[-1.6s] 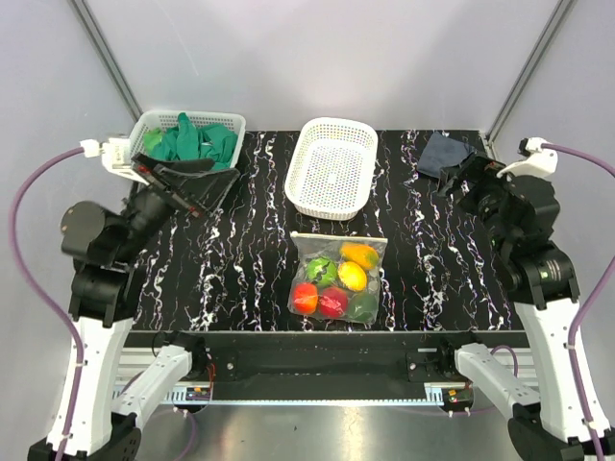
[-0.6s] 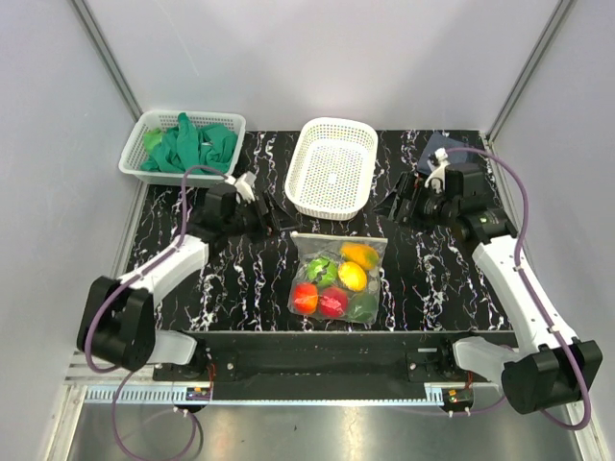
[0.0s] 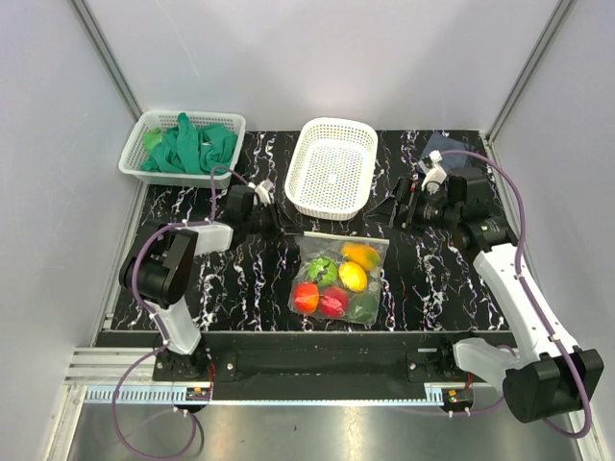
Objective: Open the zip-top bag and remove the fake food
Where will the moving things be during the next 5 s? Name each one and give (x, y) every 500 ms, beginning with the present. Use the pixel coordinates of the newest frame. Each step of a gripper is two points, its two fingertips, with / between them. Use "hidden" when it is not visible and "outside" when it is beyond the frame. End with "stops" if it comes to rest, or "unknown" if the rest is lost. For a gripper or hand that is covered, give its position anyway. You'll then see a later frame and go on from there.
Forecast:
clear zip-top bag: (338, 277) (336, 267) (335, 258) (335, 262) (336, 264) (337, 265) (337, 265) (337, 263) (336, 262) (331, 259) (311, 245)
striped green toy watermelon: (323, 272) (320, 259) (318, 246) (317, 252) (317, 253) (319, 254) (321, 256) (321, 256) (321, 256) (313, 252) (289, 241)
orange-green toy mango: (360, 255) (359, 250) (358, 244) (357, 246) (360, 250) (360, 251) (359, 252) (358, 251) (358, 250) (353, 250) (331, 247)
yellow toy lemon: (353, 276) (348, 269) (343, 262) (342, 265) (344, 267) (344, 267) (344, 268) (344, 268) (344, 268) (338, 265) (319, 254)
red-orange toy peach: (306, 297) (302, 286) (298, 275) (297, 280) (294, 278) (296, 280) (298, 282) (299, 283) (299, 283) (290, 275) (270, 255)
red toy apple: (333, 302) (328, 290) (323, 279) (324, 283) (321, 284) (322, 285) (324, 287) (324, 287) (324, 287) (317, 281) (296, 266)
dark green toy avocado: (362, 307) (354, 300) (346, 292) (346, 294) (344, 297) (345, 297) (346, 297) (347, 296) (347, 296) (340, 292) (321, 278)
robot's left gripper: (299, 233)/(303, 231) (307, 220)/(307, 219) (315, 203)/(316, 203) (317, 212)/(318, 212) (314, 212)/(318, 214) (307, 221)/(312, 224) (314, 222)/(314, 222) (315, 222)/(315, 222) (314, 223)/(314, 223) (305, 218)/(305, 218) (264, 207)/(264, 207)
robot's right gripper: (366, 217)/(385, 223) (358, 214)/(374, 219) (349, 203)/(360, 197) (324, 223)/(331, 210) (321, 224)/(321, 224) (321, 226)/(321, 226) (319, 225)/(320, 218) (314, 216)/(315, 212) (314, 213)/(314, 211) (316, 217)/(316, 217) (340, 217)/(340, 217)

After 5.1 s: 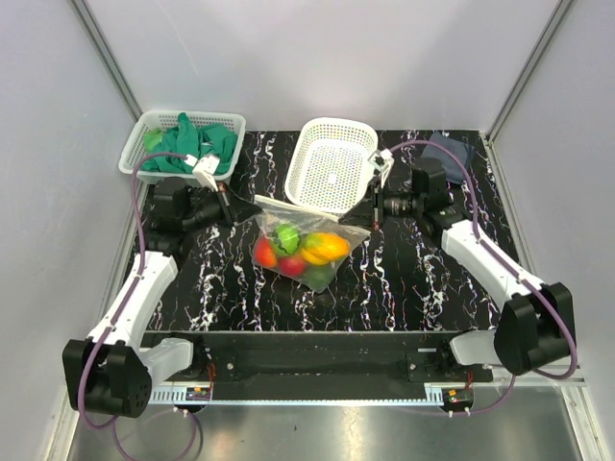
striped green toy watermelon: (284, 239) (281, 244) (280, 247) (281, 250) (282, 249) (282, 248) (281, 246) (288, 240) (294, 233) stops
orange-green toy mango: (327, 246) (317, 257) (316, 250) (319, 237) (320, 236) (321, 238) (322, 240) (320, 249) (312, 257) (305, 260) (304, 263)
red-orange toy peach: (266, 252) (264, 251) (263, 260) (263, 273) (264, 275) (264, 274) (263, 274) (270, 258) (275, 244) hidden (297, 222)
robot's left gripper: (260, 207)/(260, 207) (255, 210)/(255, 210) (256, 210)/(256, 210) (259, 211)/(259, 211) (262, 214)/(262, 214) (265, 215)/(265, 215) (265, 216)/(265, 216) (259, 211)/(263, 212) (260, 216)/(276, 214) (271, 226)/(287, 216) (284, 216)/(284, 216)
robot's right gripper: (341, 219)/(341, 219) (354, 245)/(354, 245) (340, 219)/(349, 216) (311, 193)/(322, 188) (296, 188)/(304, 183) (283, 210)/(288, 202) (285, 218)/(291, 205) (289, 221)/(289, 221) (299, 207)/(299, 207) (300, 215)/(300, 215) (308, 212)/(308, 212)

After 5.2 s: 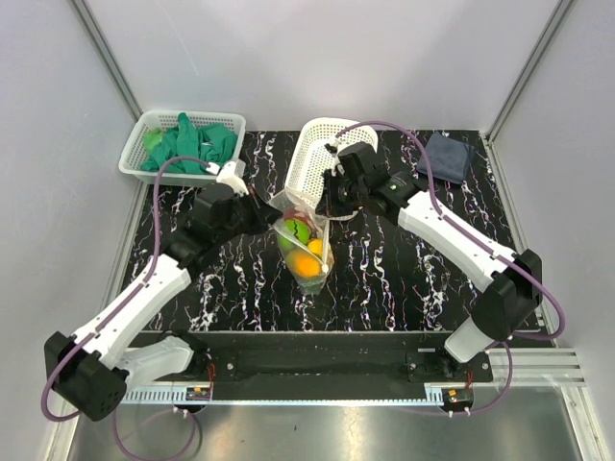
clear zip-top bag: (303, 241) (302, 244) (303, 246) (304, 249) (305, 253) (303, 255) (299, 255) (300, 255) (302, 266) (303, 270) (297, 271)
striped green toy watermelon: (294, 233) (293, 235) (297, 236) (296, 237) (296, 239) (296, 240) (297, 241) (298, 242) (293, 250) (295, 252) (290, 252)
orange-green toy mango: (304, 263) (294, 268) (292, 270) (295, 271) (300, 268) (301, 265) (304, 261) (305, 262) (311, 276) (313, 276) (307, 272)
yellow toy lemon: (318, 252) (311, 258) (311, 260) (313, 261) (313, 260) (312, 258) (309, 257) (307, 257) (307, 269) (308, 271) (312, 272)
red-orange toy peach: (297, 222) (299, 224) (297, 224) (287, 235) (278, 239) (272, 241) (265, 245) (263, 244) (266, 257) (270, 258) (265, 263)
red toy apple: hidden hidden hidden hidden (283, 258) (280, 261) (276, 261) (274, 258) (279, 275) stops
dark green toy avocado: (309, 280) (298, 283) (295, 284) (295, 285) (295, 285) (296, 285) (294, 284) (293, 281) (299, 297) stops
robot's left gripper: (281, 213)/(281, 213) (287, 215)/(287, 215) (289, 214)/(289, 214) (292, 217)/(292, 217) (304, 217)/(304, 217) (303, 219)/(303, 219) (297, 226)/(297, 226) (302, 223)/(302, 223) (307, 234)/(307, 234) (309, 229)/(309, 229) (308, 235)/(308, 235)
robot's right gripper: (319, 211)/(319, 211) (322, 216)/(332, 213) (302, 227)/(308, 225) (298, 238)/(309, 237) (292, 236)/(310, 238) (289, 240)/(312, 243) (287, 240)/(306, 241) (291, 236)/(301, 234) (293, 256)/(311, 252) (293, 246)/(316, 248) (276, 251)/(300, 255)

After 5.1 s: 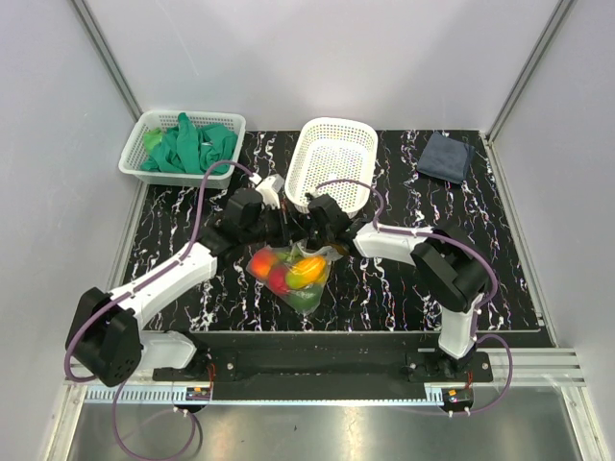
clear zip-top bag: (295, 271) (300, 263) (307, 260) (315, 258) (310, 258) (302, 255) (302, 255) (303, 256) (303, 256) (301, 257) (299, 260)
striped green toy watermelon: (288, 253) (303, 242) (313, 236) (313, 233) (313, 201) (337, 186) (336, 196) (335, 198) hidden hidden (335, 198)
yellow toy lemon: (313, 272) (309, 265) (323, 265) (328, 267) (322, 266) (316, 263) (314, 262) stops
red-orange toy peach: (264, 264) (267, 257) (275, 253) (292, 252) (293, 249) (280, 252) (280, 253) stops
red toy apple: (279, 279) (282, 275) (289, 268) (296, 266) (292, 264) (283, 266) stops
dark green toy avocado: (304, 298) (306, 293) (312, 290) (318, 296) (315, 295) (310, 293) (309, 293) (309, 293) (309, 293) (309, 293) (303, 295)
robot's left gripper: (308, 235)/(308, 235) (305, 231)/(305, 231) (307, 235)/(307, 235) (292, 237)/(292, 237) (284, 237)/(284, 237) stops
robot's right gripper: (277, 249)/(299, 252) (287, 246)/(308, 241) (298, 241)/(320, 238) (300, 240)/(322, 236) (303, 188)/(325, 185) (329, 187)/(353, 184) (327, 190)/(354, 187) (334, 203)/(365, 206) (304, 226)/(331, 217) (289, 240)/(298, 236) (297, 264)/(305, 259)

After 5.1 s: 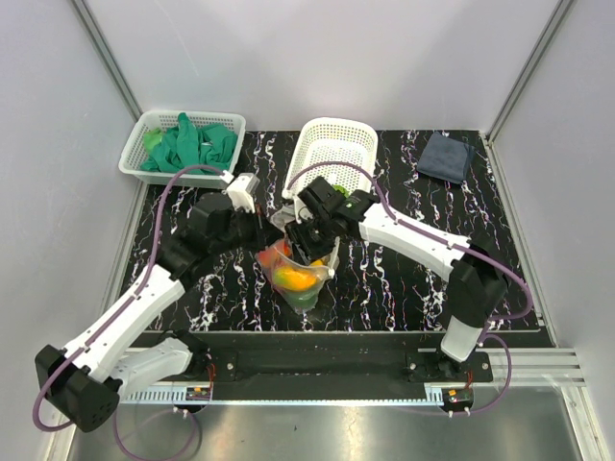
clear zip-top bag: (298, 261) (290, 270) (282, 271) (281, 270) (280, 267) (278, 267) (278, 267) (279, 268) (279, 269) (278, 272) (276, 277)
orange-green toy mango: (295, 279) (280, 283) (272, 276) (277, 267) (299, 244) (333, 192) (351, 168) stops
yellow toy lemon: (311, 267) (297, 278) (286, 281) stops
red-orange toy peach: (274, 253) (267, 255) (260, 257) (258, 260) (260, 258) (262, 256) (263, 257) (263, 259) (263, 260) (259, 261) (249, 264)
red toy apple: (280, 269) (269, 275) (259, 276) (257, 275) (257, 274) (255, 274) (256, 275) (257, 275) (258, 275) (257, 276) (256, 282)
dark green toy avocado: (302, 296) (281, 305) (270, 303) (267, 302) (267, 302) (266, 302) (266, 302) (267, 302) (267, 302) (269, 302) (274, 306)
robot's left gripper: (283, 233)/(283, 233) (289, 236)/(289, 236) (288, 241)/(288, 241) (282, 238)/(282, 238) (275, 237)/(275, 237) (270, 241)/(270, 241) (274, 241)/(274, 241) (277, 241)/(277, 241) (278, 241)/(278, 241) (281, 241)/(281, 241) (281, 247)/(281, 247)
robot's right gripper: (296, 267)/(305, 263) (286, 283)/(306, 274) (276, 282)/(288, 279) (284, 275)/(296, 271) (307, 261)/(322, 256) (347, 185)/(363, 185) (347, 170)/(371, 172) (323, 202)/(349, 197) (294, 259)/(300, 257) (281, 268)/(288, 266) (274, 276)/(293, 270)

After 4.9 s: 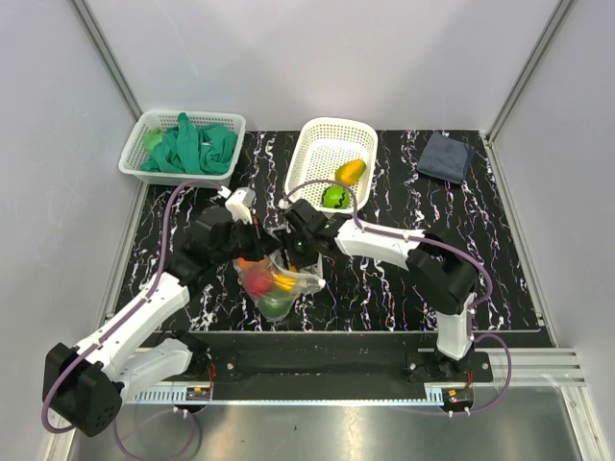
clear zip-top bag: (277, 275) (275, 281) (284, 271) (288, 267) (288, 274) (287, 281) (285, 278) (278, 271) (280, 269) stops
striped green toy watermelon: (335, 198) (335, 198) (335, 198) (335, 198) hidden hidden (335, 198) (336, 197) (347, 195) stops
yellow toy lemon: (284, 279) (284, 279) (289, 268) (291, 266) (286, 253) (280, 240) (302, 192) (310, 193) (318, 154) (332, 144) (340, 149)
red-orange toy peach: (252, 261) (242, 270) (250, 262) (257, 257) (270, 261) (283, 264) (285, 265) (277, 261) stops
red toy apple: (257, 280) (254, 287) (264, 278) (268, 274) (275, 280) (281, 287) (282, 287) (279, 286) stops
dark green toy avocado: (274, 304) (275, 308) (281, 300) (284, 295) (286, 305) (287, 315) (287, 318) (285, 315) (284, 314) stops
robot's left gripper: (281, 244)/(281, 244) (280, 252)/(280, 252) (285, 242)/(285, 242) (288, 241)/(288, 241) (269, 247)/(269, 247) (270, 256)/(270, 256) (266, 254)/(266, 254) (255, 242)/(255, 242) (261, 240)/(261, 240) (268, 230)/(268, 230) (270, 231)/(270, 231)
robot's right gripper: (277, 272)/(295, 267) (273, 281)/(292, 276) (274, 265)/(294, 260) (276, 264)/(295, 259) (282, 275)/(300, 270) (268, 257)/(286, 252) (290, 190)/(308, 189) (301, 179)/(324, 176) (302, 187)/(328, 183) (278, 217)/(295, 211) (273, 248)/(279, 247)

